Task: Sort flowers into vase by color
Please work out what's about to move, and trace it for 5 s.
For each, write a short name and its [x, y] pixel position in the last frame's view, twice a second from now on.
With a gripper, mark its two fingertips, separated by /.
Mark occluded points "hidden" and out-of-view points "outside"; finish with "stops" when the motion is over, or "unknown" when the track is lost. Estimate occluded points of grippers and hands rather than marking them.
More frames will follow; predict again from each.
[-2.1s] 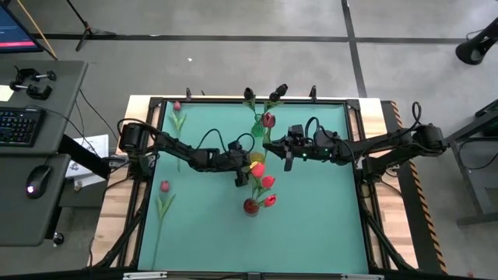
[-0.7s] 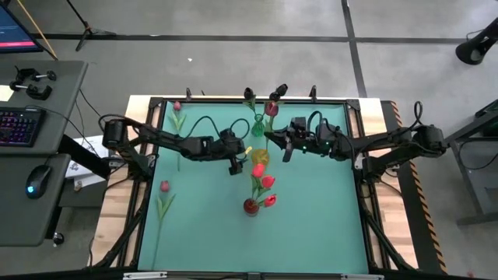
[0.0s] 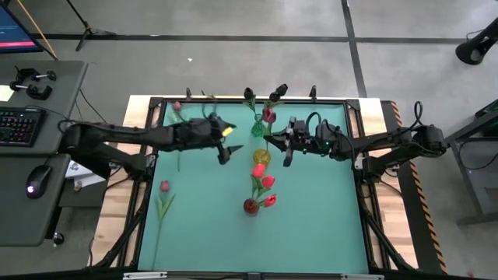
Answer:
mauve tulip: [268, 133] [260, 130] [257, 124] stops
mauve tulip: [178, 130] [178, 130] [178, 130] [178, 130] [178, 130] [181, 129] [185, 122] [194, 110] [211, 110] [233, 117] [255, 118]
robot's left gripper: [236, 128]/[242, 146] [221, 116]/[227, 134] [215, 125]/[221, 141] [183, 132]/[198, 141] [172, 127]/[189, 128] [173, 128]/[187, 124] [185, 124]/[186, 124] [192, 108]/[192, 108] [215, 116]/[215, 116] [243, 121]/[243, 121] [260, 121]/[260, 121]
robot's right gripper: [264, 137]/[264, 137] [262, 137]/[265, 130] [265, 143]/[270, 132] [294, 160]/[301, 149] [296, 164]/[303, 155] [297, 171]/[303, 161] [296, 172]/[303, 162] [289, 166]/[295, 157] [287, 156]/[294, 148] [288, 151]/[296, 143] [287, 150]/[295, 143]

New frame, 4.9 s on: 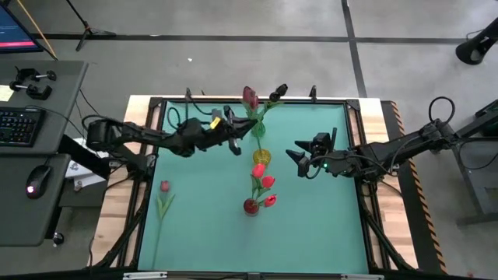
mauve tulip: [254, 117] [258, 122] [261, 124] [258, 129] [254, 132] [251, 133] [254, 138] [256, 140] [258, 141] [260, 142] [256, 141]
robot's left gripper: [257, 120]/[257, 120] [263, 125]/[263, 125] [264, 127]/[264, 128] [264, 127]/[266, 136] [263, 129]/[266, 141] [251, 114]/[255, 127] [258, 131]/[260, 145] [269, 130]/[271, 146] [268, 118]/[271, 133] [271, 126]/[273, 142] [267, 118]/[270, 134]
robot's right gripper: [287, 150]/[295, 143] [287, 150]/[295, 142] [287, 150]/[295, 142] [287, 150]/[295, 142] [289, 148]/[297, 139] [290, 146]/[298, 138] [290, 146]/[298, 137] [285, 138]/[290, 131] [284, 139]/[290, 131] [277, 127]/[280, 122] [271, 121]/[273, 115]

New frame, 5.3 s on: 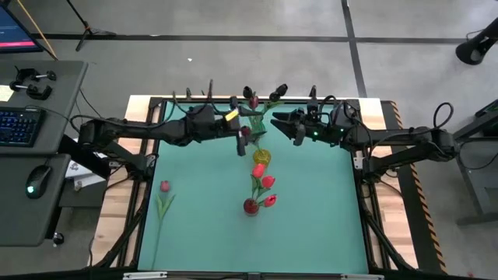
mauve tulip: [253, 141] [252, 145] [252, 152] stops
robot's left gripper: [263, 114]/[266, 131] [242, 92]/[247, 110] [214, 115]/[213, 133] [210, 134]/[212, 147] [224, 146]/[229, 153] [238, 136]/[242, 140] [250, 130]/[254, 132] [257, 130]/[260, 134] [260, 143]/[258, 150] [246, 134]/[249, 138] [255, 131]/[259, 134]
robot's right gripper: [271, 121]/[273, 115] [272, 119]/[273, 113] [272, 122]/[272, 116] [266, 138]/[267, 132] [267, 128]/[267, 125] stops

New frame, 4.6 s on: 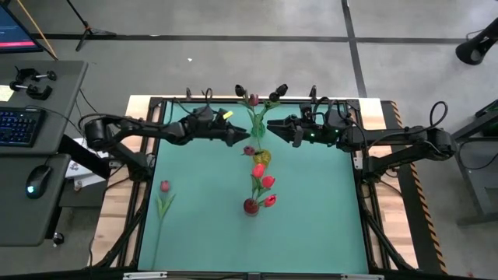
mauve tulip: [256, 123] [256, 123] [253, 132] [250, 140] [250, 142] [250, 152] [250, 162] [249, 168] stops
robot's left gripper: [246, 133]/[250, 136] [258, 129]/[261, 133] [263, 135]/[262, 141] [259, 144]/[258, 152] [258, 138]/[256, 146] [252, 126]/[249, 135] [239, 106]/[236, 117] [204, 120]/[201, 130] [163, 173]/[174, 176] [157, 203]/[169, 208] [155, 207]/[169, 209]
robot's right gripper: [267, 127]/[267, 123] [267, 126]/[268, 122] [267, 126]/[268, 122] [267, 127]/[267, 123] [267, 127]/[267, 123] [267, 127]/[267, 123] [267, 128]/[267, 124] [267, 129]/[267, 124] [266, 136]/[268, 131] [266, 139]/[269, 133] [267, 141]/[270, 135]

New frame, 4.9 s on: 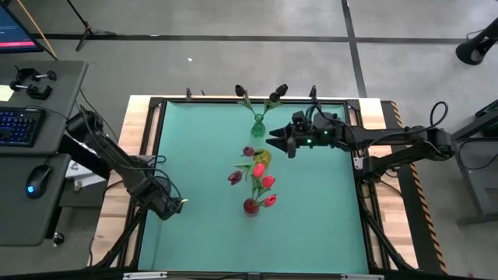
mauve tulip: [162, 214] [165, 214] [178, 180] [194, 133] [220, 104] [240, 101] [247, 108] [248, 112] [249, 117] [250, 121] [250, 126]
robot's left gripper: [156, 208]/[169, 210] [160, 209]/[170, 211] [179, 192]/[179, 192] [181, 118]/[181, 118] [223, 102]/[223, 102] [250, 106]/[250, 106] [250, 113]/[250, 113] [250, 112]/[250, 112] [252, 118]/[252, 118] [255, 124]/[255, 126] [254, 126]/[255, 136]
robot's right gripper: [267, 141]/[269, 134] [267, 142]/[270, 136] [267, 142]/[270, 136] [268, 125]/[268, 119] [272, 117]/[271, 111] stops

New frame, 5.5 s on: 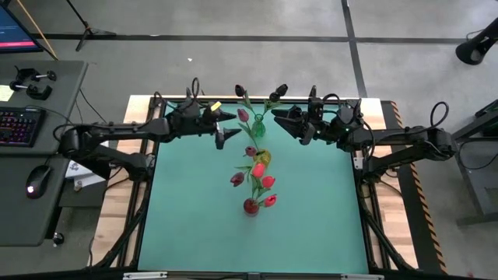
robot's left gripper: [237, 118]/[241, 130] [225, 116]/[228, 127] [216, 141]/[216, 142] [204, 148]/[204, 148] [206, 154]/[206, 154] [204, 153]/[204, 153] [188, 143]/[188, 143] [185, 136]/[185, 136] [187, 137]/[187, 137] [194, 146]/[194, 146] [195, 148]/[195, 148]
robot's right gripper: [274, 118]/[272, 112] [280, 110]/[279, 102] [309, 141]/[309, 140] [309, 145]/[309, 145] [307, 160]/[307, 160] [305, 171]/[305, 171] [310, 167]/[310, 167] [313, 163]/[313, 163] stops

